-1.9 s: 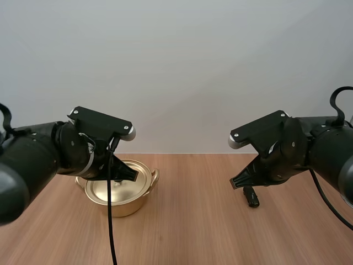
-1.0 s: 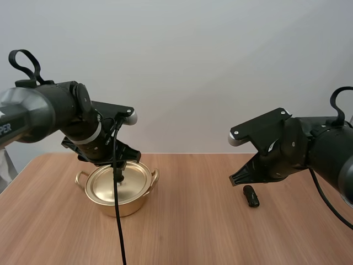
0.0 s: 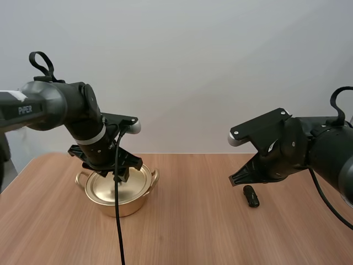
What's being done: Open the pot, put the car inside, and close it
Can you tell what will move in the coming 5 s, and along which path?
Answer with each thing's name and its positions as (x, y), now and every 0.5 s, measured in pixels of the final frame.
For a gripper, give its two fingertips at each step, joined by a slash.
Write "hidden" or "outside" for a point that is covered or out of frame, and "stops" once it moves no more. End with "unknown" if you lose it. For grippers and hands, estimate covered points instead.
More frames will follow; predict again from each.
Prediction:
gold pot lid with black knob: (119, 182) (119, 182) (119, 182) (119, 182) (119, 182) (119, 182) (119, 182) (119, 182) (117, 181) (114, 158) (106, 101)
left gripper: (105, 177)/(125, 182) (105, 177)/(125, 182) (106, 178)/(125, 183) (106, 177)/(125, 182) (106, 178)/(125, 183) (108, 175)/(126, 180) (109, 178)/(126, 182) (114, 178)/(122, 181) (113, 178)/(121, 180) (109, 152)/(117, 155) (101, 97)/(110, 100)

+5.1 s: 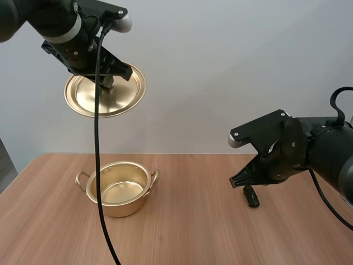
gold pot lid with black knob: (105, 89) (105, 86) (111, 84) stops
black toy car: (251, 196) (251, 196) (251, 196) (251, 196) (251, 196) (251, 196) (251, 196) (251, 196) (251, 197) (247, 187) (234, 176)
left gripper: (100, 86)/(109, 89) (100, 83)/(109, 86) (106, 82)/(115, 84) stops
right gripper: (242, 178)/(261, 169) (243, 184)/(262, 175) (243, 187)/(261, 179) (241, 187)/(259, 180) (241, 192)/(257, 186) (243, 197)/(258, 191) (242, 198)/(258, 192) (242, 199)/(257, 193) (245, 200)/(256, 195) (240, 189)/(250, 184) (227, 177)/(237, 172)

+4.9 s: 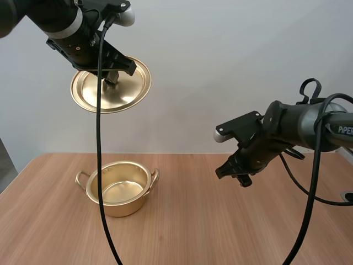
gold pot lid with black knob: (111, 84) (112, 79) (113, 73) (114, 68) (114, 68) (114, 68) (114, 68) (114, 68) (114, 68) (114, 68) (114, 75)
black toy car: (242, 177) (205, 175) (168, 173) (131, 171) (130, 181) (129, 191) (125, 195) stops
left gripper: (106, 82)/(115, 84) (107, 76)/(116, 79) (108, 71)/(117, 73) (109, 65)/(118, 68) (109, 65)/(118, 68) (109, 65)/(118, 68) (109, 65)/(117, 68) (109, 65)/(117, 68) (109, 65)/(117, 68) (109, 65)/(118, 68) (109, 72)/(118, 75)
right gripper: (234, 177)/(245, 173) (198, 176)/(208, 171) (162, 175)/(171, 169) (126, 174)/(133, 167) (123, 174)/(132, 165) (120, 173)/(130, 163) (132, 183)/(138, 171) (169, 145)/(179, 136) (220, 146)/(234, 142) (233, 129)/(254, 124) (242, 119)/(267, 115)

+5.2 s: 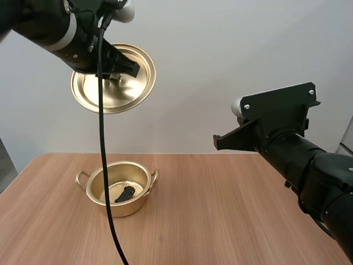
gold pot lid with black knob: (114, 79) (114, 130) (120, 164) (119, 173) (118, 180) stops
left gripper: (109, 77)/(117, 79) (110, 127)/(118, 129) (116, 160)/(124, 162) (115, 168)/(123, 170) (114, 176)/(122, 179) (113, 176)/(122, 179) (108, 172)/(125, 178) (101, 134)/(123, 137) (78, 122)/(103, 124) (75, 131)/(101, 132) (77, 145)/(104, 145)
right gripper: (244, 118)/(270, 113) (240, 109)/(267, 107) stops

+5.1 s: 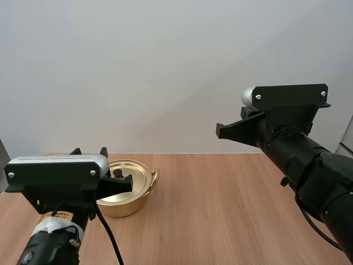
left gripper: (78, 148)/(104, 147) (80, 152)/(105, 153) (82, 157)/(106, 158) (84, 161)/(107, 163) (83, 160)/(106, 164) (83, 160)/(105, 164) (83, 160)/(105, 164) (83, 160)/(105, 164) (82, 164)/(105, 167) (82, 172)/(105, 174) (81, 180)/(105, 181)
right gripper: (243, 108)/(270, 107) (244, 109)/(271, 108) (245, 110)/(272, 108) (246, 112)/(272, 109) (252, 113)/(279, 110) (258, 139)/(284, 137) (262, 163)/(289, 163) (266, 160)/(292, 162) (266, 162)/(292, 165) (261, 174)/(287, 174) (255, 186)/(281, 183)

